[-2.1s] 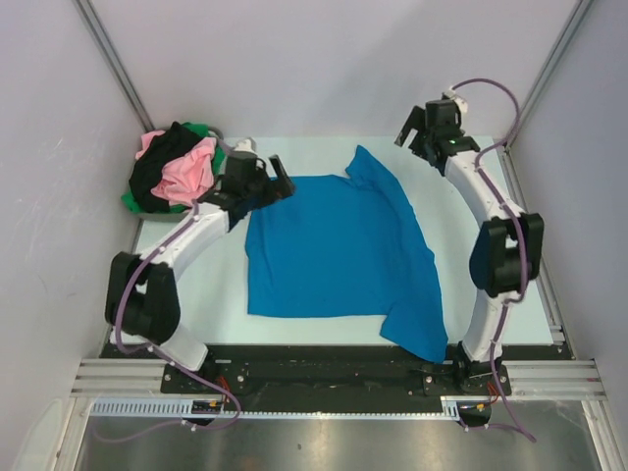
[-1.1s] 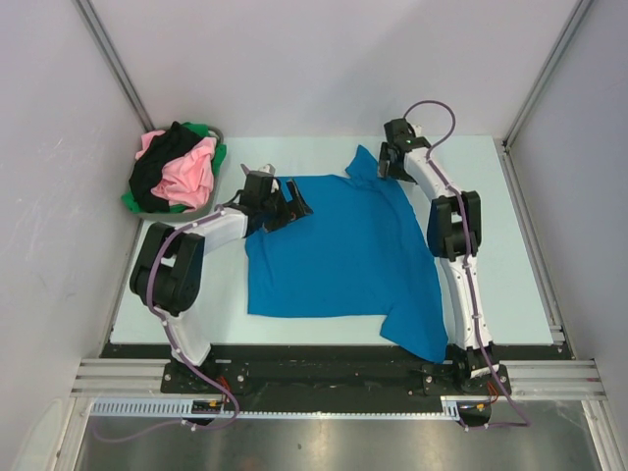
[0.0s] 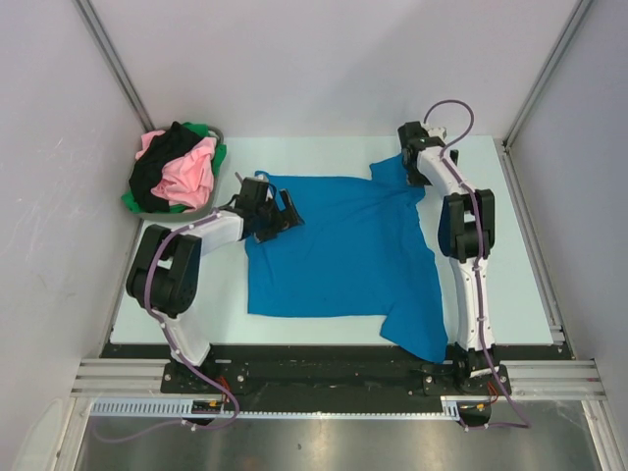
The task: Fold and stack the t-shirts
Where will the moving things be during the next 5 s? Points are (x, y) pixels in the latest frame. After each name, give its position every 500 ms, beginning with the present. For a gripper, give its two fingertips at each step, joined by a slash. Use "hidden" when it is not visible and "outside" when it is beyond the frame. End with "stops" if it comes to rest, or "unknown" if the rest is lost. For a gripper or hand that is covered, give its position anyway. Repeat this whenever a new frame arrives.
blue t-shirt: (349, 251) (349, 251) (349, 251) (349, 251) (349, 251) (349, 251) (349, 251) (349, 251) (349, 245) (357, 231) (379, 218)
robot's left gripper: (277, 235)/(302, 222) (268, 202)/(292, 188) (264, 211)/(288, 196) (260, 210)/(283, 194) (259, 209)/(282, 194) (245, 189)/(270, 176) (248, 190)/(269, 180) (255, 181)/(263, 178) (259, 181)/(259, 181) (233, 153)/(233, 153) (144, 161)/(144, 161)
robot's right gripper: (425, 186)/(453, 187) (413, 144)/(433, 153) (406, 151)/(422, 160) (402, 155)/(413, 161) (410, 159)/(410, 159) (409, 161)/(409, 161) (398, 164)/(398, 164) (399, 164)/(399, 164) (405, 147)/(405, 147) (425, 110)/(425, 110) outside

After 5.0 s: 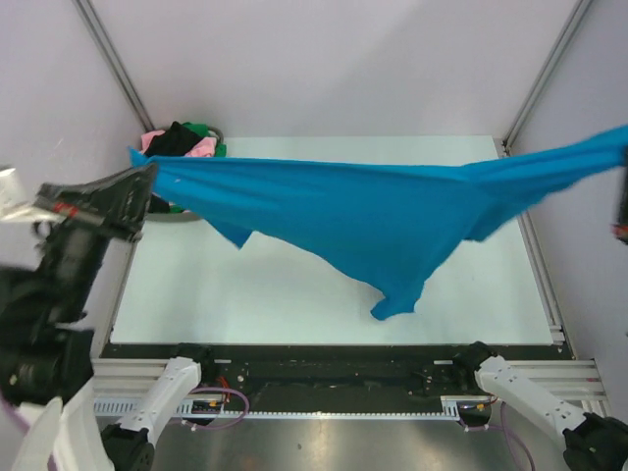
blue t-shirt: (378, 209) (387, 286) (368, 295) (354, 290) (356, 266) (363, 259) (354, 218) (364, 248) (357, 243) (356, 228) (353, 168)
robot's left gripper: (153, 156)/(153, 156) (130, 170)/(130, 170) (236, 204)/(236, 204) (252, 201)/(252, 201) (236, 153)/(236, 153) (250, 183)/(250, 183) (224, 154)/(224, 154) (136, 188)/(136, 188) (184, 131)/(184, 131) (240, 171)/(240, 171) (176, 118)/(176, 118)
robot's right gripper: outside outside (466, 150)/(466, 150) (427, 174)/(427, 174) (468, 113)/(468, 113) (433, 133)/(433, 133) (454, 122)/(454, 122) outside (523, 85)/(523, 85) (449, 131)/(449, 131) (556, 89)/(556, 89)

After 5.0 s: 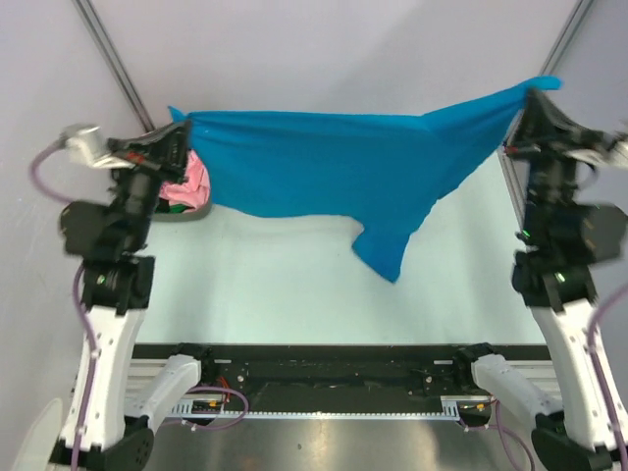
blue t-shirt: (350, 163) (377, 219) (373, 254) (366, 249) (361, 230) stops
robot's left gripper: (187, 117)/(187, 117) (167, 123)/(167, 123) (249, 165)/(249, 165) (256, 177)/(256, 177) (249, 155)/(254, 153) (232, 171)/(258, 158) (236, 247)/(263, 231) (238, 285)/(260, 266) (222, 304)/(249, 284) (224, 302)/(250, 285) (232, 288)/(257, 274)
robot's right gripper: (533, 86)/(533, 86) (623, 91)/(623, 91) (440, 118)/(440, 118) (423, 153)/(423, 153) (413, 118)/(415, 119) (399, 134)/(428, 141) (354, 169)/(388, 168) (346, 221)/(375, 214) (343, 226)/(372, 219) (346, 237)/(374, 230) (350, 241)/(377, 234)

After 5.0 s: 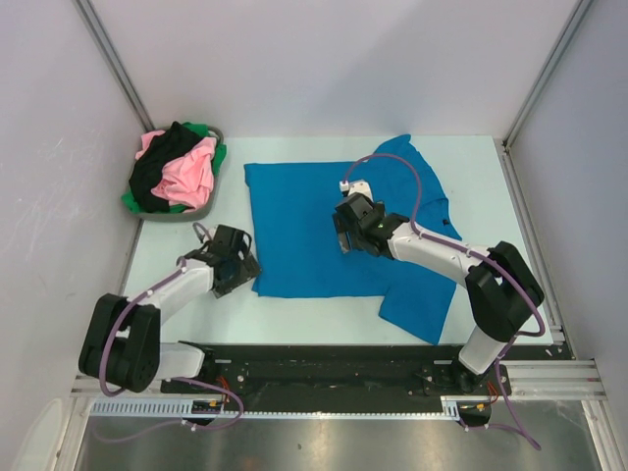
robot's left gripper: (230, 290)/(256, 275) (237, 285)/(258, 273) (234, 296)/(255, 284) (235, 292)/(251, 283) (237, 291)/(255, 284) (249, 290)/(261, 285) (280, 290)/(282, 290) (263, 299)/(286, 293) (277, 291)/(291, 286) (279, 286)/(281, 285) (244, 306)/(276, 296)
robot's right gripper: (349, 241)/(376, 233) (353, 242)/(380, 236) (352, 239)/(379, 232) (353, 239)/(379, 233) (354, 245)/(381, 238) (356, 245)/(382, 239) (355, 249)/(382, 242) (353, 250)/(380, 243) (353, 251)/(379, 244) (353, 255)/(379, 247) (355, 259)/(381, 253)

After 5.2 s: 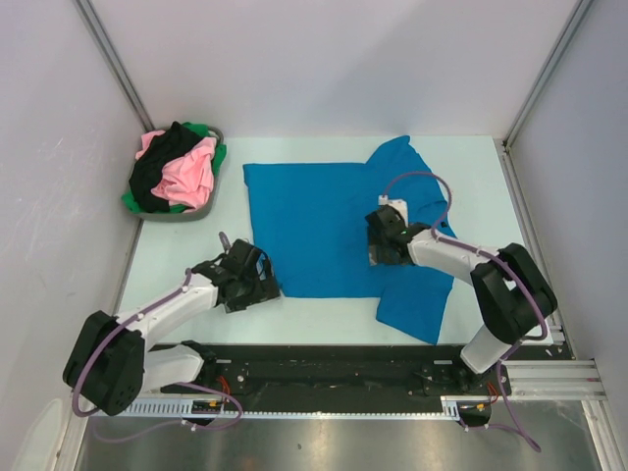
blue t-shirt: (360, 235) (363, 235) (370, 236) (377, 237) (379, 237) (379, 237) (377, 239) (374, 241) (362, 247) (357, 249) (357, 249)
robot's left gripper: (246, 306)/(277, 295) (254, 291)/(284, 281) (251, 284)/(280, 273) (246, 285)/(275, 272) (264, 301)/(289, 294) (262, 298)/(282, 292) (279, 291)/(286, 289) (270, 293)/(270, 293) (237, 301)/(237, 301) (218, 306)/(242, 284) (230, 217)/(254, 196)
robot's right gripper: (379, 259)/(406, 257) (405, 254)/(436, 259) (422, 250)/(448, 257) (422, 244)/(447, 250) (354, 252)/(389, 249) (360, 255)/(396, 253) (367, 262)/(402, 259) (371, 262)/(407, 261) (372, 257)/(407, 257) (383, 245)/(418, 249) (401, 160)/(431, 173)

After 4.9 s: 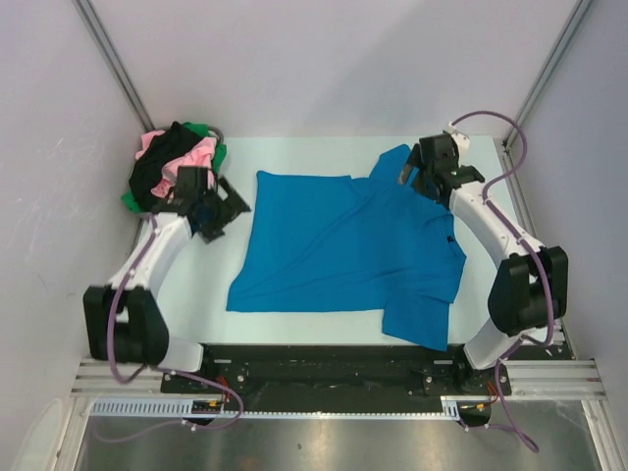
robot's left gripper: (224, 233)/(249, 211) (242, 207)/(264, 188) (247, 204)/(268, 184) (249, 210)/(269, 190) stops
robot's right gripper: (405, 181)/(436, 194) (373, 144)/(399, 153) (354, 146)/(375, 156) (358, 155)/(378, 166) (377, 169)/(401, 180) (375, 149)/(402, 159) (384, 140)/(412, 150) (386, 159)/(408, 166) (392, 163)/(412, 168) (403, 170)/(409, 171) (404, 173)/(404, 173)

